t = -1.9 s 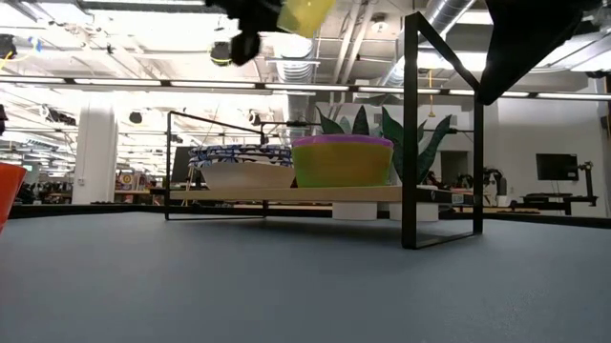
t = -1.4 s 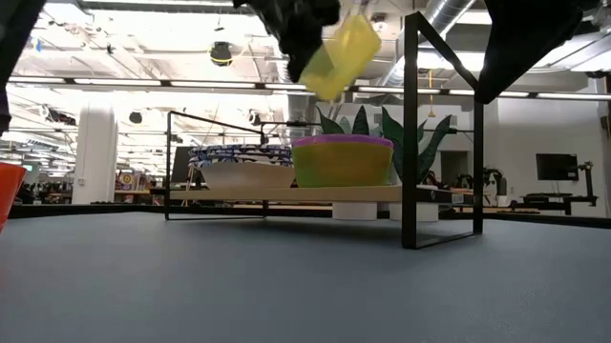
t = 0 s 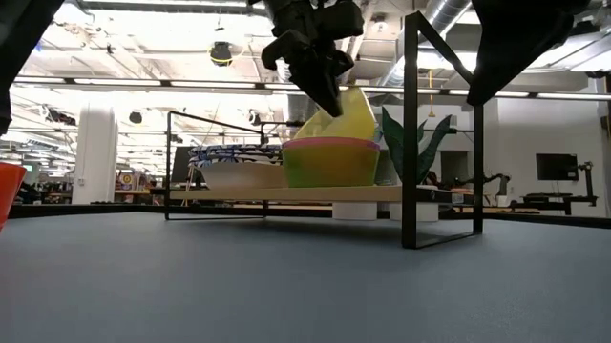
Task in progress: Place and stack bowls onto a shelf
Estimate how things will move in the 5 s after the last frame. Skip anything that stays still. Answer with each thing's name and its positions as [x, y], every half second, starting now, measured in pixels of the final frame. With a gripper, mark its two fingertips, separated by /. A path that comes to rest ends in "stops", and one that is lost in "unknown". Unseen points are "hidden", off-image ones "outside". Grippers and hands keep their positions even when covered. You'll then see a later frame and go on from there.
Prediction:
yellow plastic bowl: [337, 127] [333, 148] [331, 156] stops
robot's left gripper: [339, 115]/[338, 115] [342, 109]/[336, 110] [217, 15]/outside outside outside outside outside outside outside outside outside
robot's right gripper: [474, 106]/[475, 106] [475, 106]/[476, 106] [470, 107]/[471, 108] [462, 106]/[463, 106] [458, 108]/[459, 108] [467, 111]/[468, 111] [474, 114]/[474, 114] [478, 114]/[478, 115] [470, 112]/[470, 113] [473, 114]/[473, 115] [475, 116]/[475, 116]

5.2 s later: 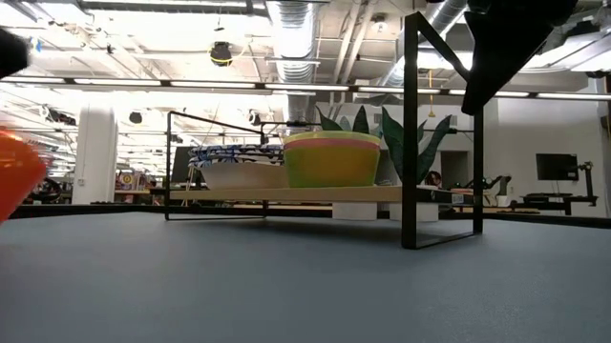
yellow plastic bowl: [331, 156] [331, 156] [331, 156] [331, 156] [331, 156] [331, 157] [328, 158] [326, 158] [323, 157] [310, 159] [295, 161]
orange plastic bowl: [11, 176] [57, 59] hidden hidden [310, 59] [326, 111] [326, 126] [326, 135] [323, 150] [310, 151] [295, 154]
green plastic bowl: [331, 166] [331, 166] [331, 166] [331, 166] [331, 166] [331, 166] [328, 166] [326, 166] [323, 166] [310, 167] [295, 169]
purple plastic bowl: [331, 160] [331, 160] [331, 160] [331, 160] [331, 160] [331, 160] [328, 161] [326, 161] [323, 160] [310, 162] [295, 164]
wooden shelf with black frame: [325, 176] [325, 176] [325, 176] [325, 176] [325, 176] [325, 176] [325, 176] [325, 176] [322, 176] [309, 177] [297, 178]
white and blue patterned bowl stack: [244, 168] [244, 168] [244, 168] [244, 168] [244, 168] [244, 168] [244, 168] [244, 168] [242, 168] [234, 168] [225, 169]
robot's left gripper: outside outside outside outside [312, 22]/[312, 22] [320, 102]/[320, 102] [319, 118]/[319, 118] [323, 113]/[320, 112] [335, 74]/[332, 68] outside outside
robot's right gripper: [471, 115]/[471, 115] [457, 109]/[458, 110] [448, 107]/[448, 107] [443, 106]/[444, 106] [440, 104]/[441, 104] [441, 104]/[441, 104] [441, 104]/[442, 105] [441, 104]/[442, 105] [436, 104]/[437, 104] [412, 32]/[413, 33] outside

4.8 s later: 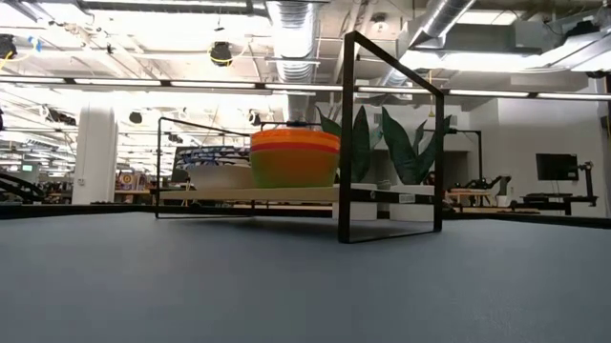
robot's left gripper: outside outside outside [164, 4]/outside outside outside [154, 40]/[144, 24] [153, 44]/[143, 28] [154, 60]/[143, 45] [153, 74]/[142, 62] [153, 89]/[143, 80]
robot's right gripper: outside outside outside [520, 35]/[519, 37] [513, 56]/[512, 57] [516, 13]/[515, 15] [511, 70]/[510, 72] [526, 33]/[524, 35] [510, 71]/[508, 72] stops

